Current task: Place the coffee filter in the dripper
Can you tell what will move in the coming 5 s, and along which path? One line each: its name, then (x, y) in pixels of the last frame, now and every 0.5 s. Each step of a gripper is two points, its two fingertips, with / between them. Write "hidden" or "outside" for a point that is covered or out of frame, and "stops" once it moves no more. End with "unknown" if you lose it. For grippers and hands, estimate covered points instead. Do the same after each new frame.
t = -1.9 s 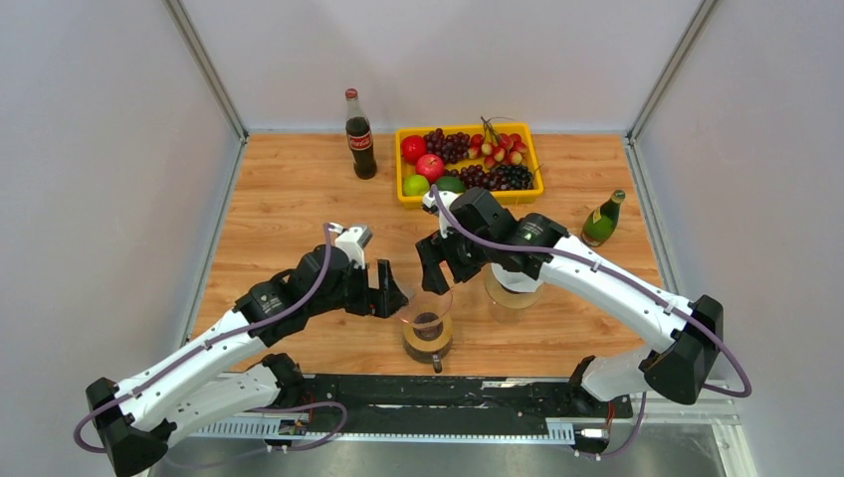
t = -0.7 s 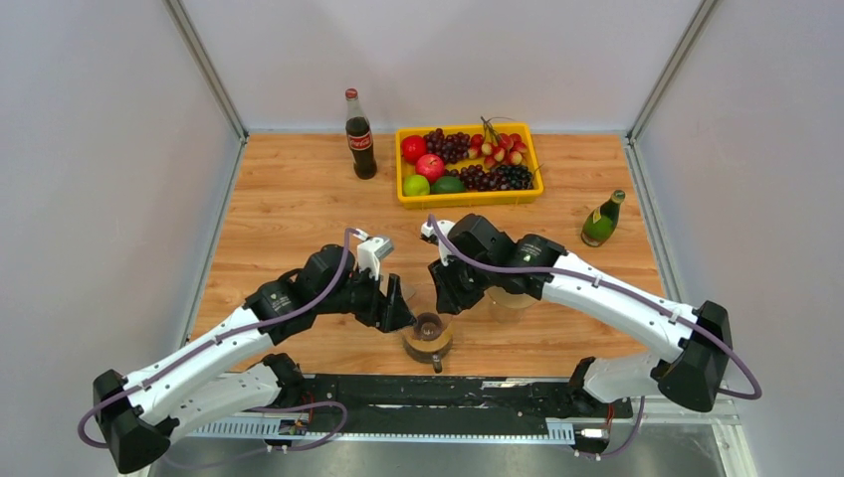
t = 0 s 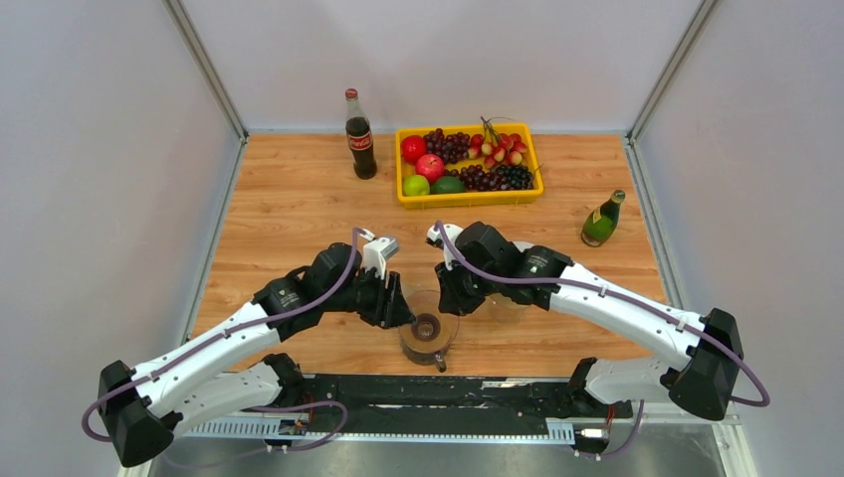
robot's left gripper: (404, 313)/(415, 318) (405, 314)/(413, 316) (407, 312)/(413, 313) (403, 308)/(408, 309) stops
robot's right gripper: (440, 309)/(442, 308) (439, 306)/(440, 305) (438, 301)/(439, 301) (436, 299)/(437, 299) (432, 297)/(433, 297) stops

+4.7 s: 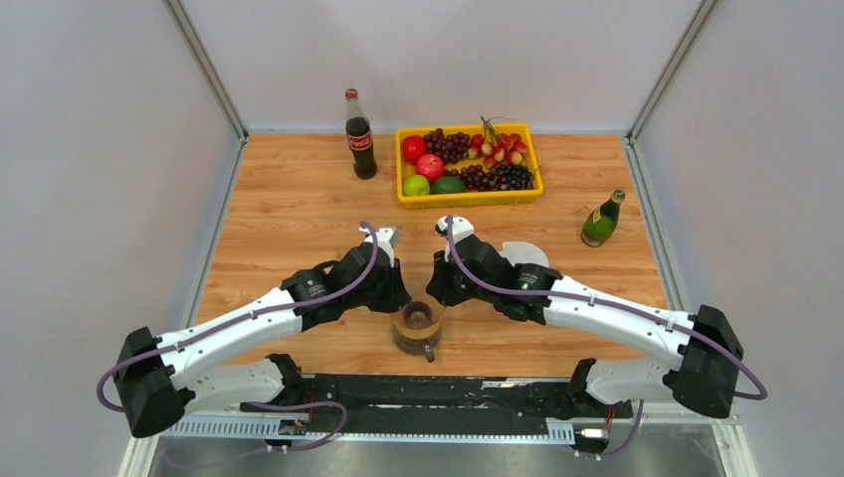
robot's left gripper: (405, 302)/(408, 303) (405, 303)/(408, 304) (406, 300)/(409, 301) (406, 302)/(412, 304) (396, 301)/(414, 305) (388, 282)/(421, 293) (349, 255)/(387, 259) (333, 264)/(370, 260) (352, 282)/(385, 282) (358, 285)/(387, 286) (360, 286)/(385, 288)
robot's right gripper: (430, 294)/(432, 293) (430, 294)/(432, 293) (428, 294)/(431, 293) (429, 306)/(436, 303) (431, 309)/(444, 303) (422, 295)/(447, 281) (444, 254)/(485, 239) (520, 200)/(565, 206) (537, 208)/(578, 217) (533, 212)/(575, 220) (534, 215)/(575, 222)

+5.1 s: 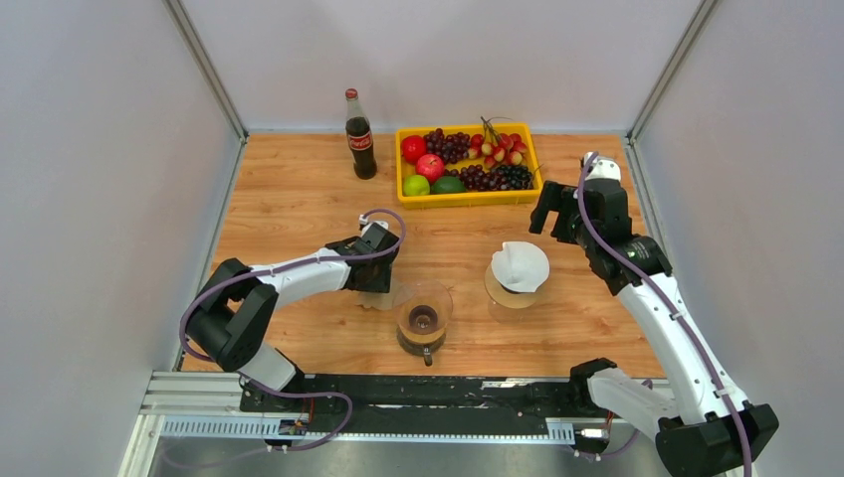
brown paper coffee filter: (381, 293) (383, 292) (366, 256) (367, 222) (376, 212) (378, 210) (386, 205) (407, 204) (414, 218) (417, 227) (407, 219)
robot's left gripper: (365, 286)/(384, 288) (371, 288)/(375, 288) (355, 255)/(358, 254) (351, 212)/(355, 212) (365, 207)/(369, 206) (369, 207)/(373, 207) (358, 212)/(386, 210) (341, 206)/(379, 217) (389, 205)/(412, 243) (408, 228)/(416, 249) (414, 231)/(414, 231)
robot's right gripper: (534, 215)/(576, 222) (533, 216)/(575, 222) (507, 215)/(543, 213) (428, 235)/(449, 219) (391, 232)/(405, 222) (384, 227)/(385, 226) (393, 221)/(393, 221) (434, 211)/(434, 211) (442, 218)/(442, 218) (442, 221)/(442, 220) (439, 219)/(446, 190)

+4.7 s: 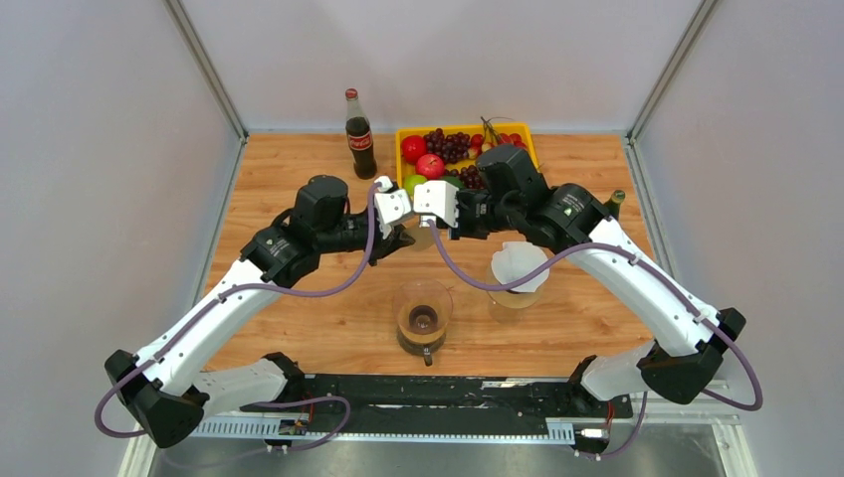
brown paper coffee filter: (418, 231) (401, 213) (392, 207) (412, 219) (414, 219) (417, 221) (425, 232) (427, 238) (433, 238) (434, 221) (436, 189)
robot's left gripper: (414, 239)/(415, 242) (403, 229)/(403, 229) (386, 224)/(386, 224) (405, 235)/(405, 235) (406, 235)/(406, 235) (407, 235)/(407, 235) (417, 247)/(417, 247) (421, 251)/(421, 251) (423, 251)/(423, 251) (416, 223)/(426, 252) (381, 188)/(408, 200)
robot's right gripper: (442, 220)/(442, 220) (439, 212)/(463, 171) (460, 206)/(496, 187) (444, 226)/(473, 208) (439, 231)/(463, 209) (439, 237)/(459, 213) (436, 244)/(449, 219) (435, 248)/(437, 232) (432, 246)/(433, 240) (436, 232)/(436, 231) (441, 197)/(441, 197)

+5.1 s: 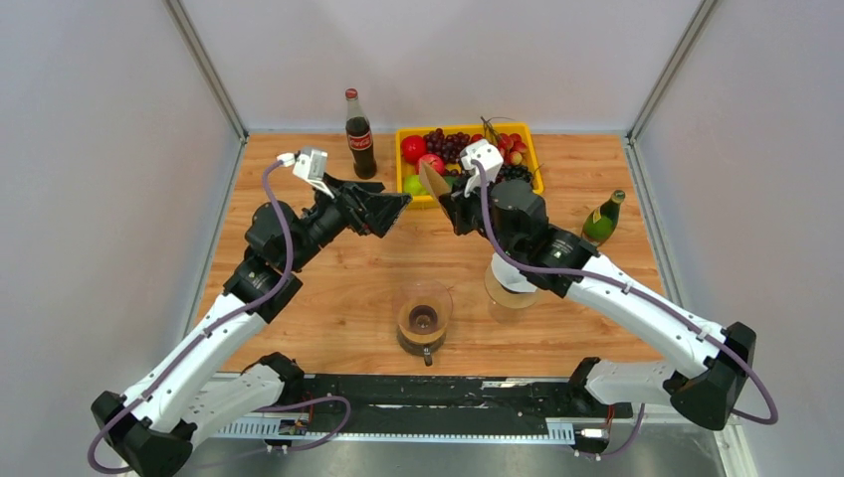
brown paper coffee filter: (437, 184) (434, 176) (431, 180) (428, 188) (427, 196) (427, 202) (426, 211) (438, 229) (444, 289) (428, 301) (421, 300)
robot's left gripper: (383, 184)/(409, 195) (406, 180)/(438, 185) (400, 182)/(436, 183) (401, 184)/(433, 184) (410, 187)/(416, 186) (405, 194)/(411, 193) (395, 204)/(411, 204) (401, 224)/(429, 242) (347, 231)/(383, 234) (334, 245)/(370, 243) (331, 248)/(368, 246)
robot's right gripper: (442, 196)/(442, 196) (445, 191)/(445, 191) (444, 191)/(444, 191) (441, 192)/(441, 192) (446, 190)/(446, 190) (451, 188)/(452, 188) (446, 195)/(447, 195) (457, 214)/(457, 214) (453, 268)/(453, 268) (440, 287)/(441, 285) (438, 294)/(443, 289)

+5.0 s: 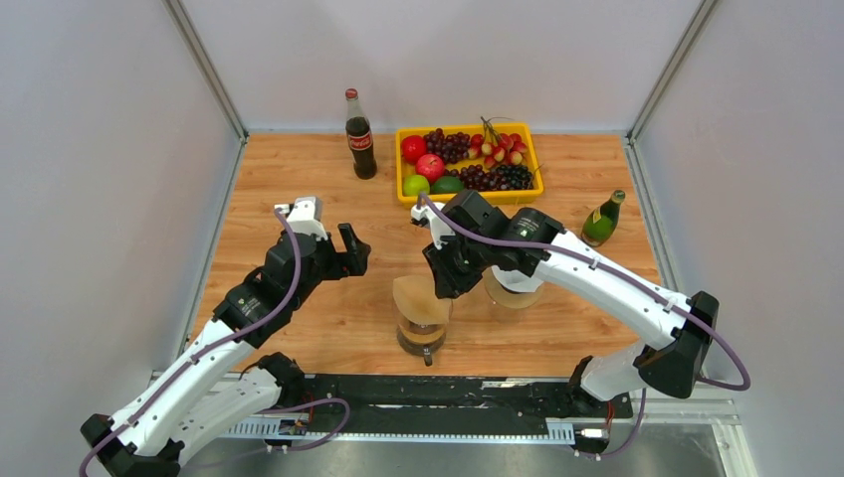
robot's right gripper: (438, 294)/(443, 289) (432, 286)/(446, 272) (419, 297)/(425, 288) (423, 304)/(429, 296) (420, 316)/(426, 307) (421, 316)/(428, 308) (419, 321)/(425, 312) (419, 323)/(425, 315) (418, 324)/(424, 317) stops

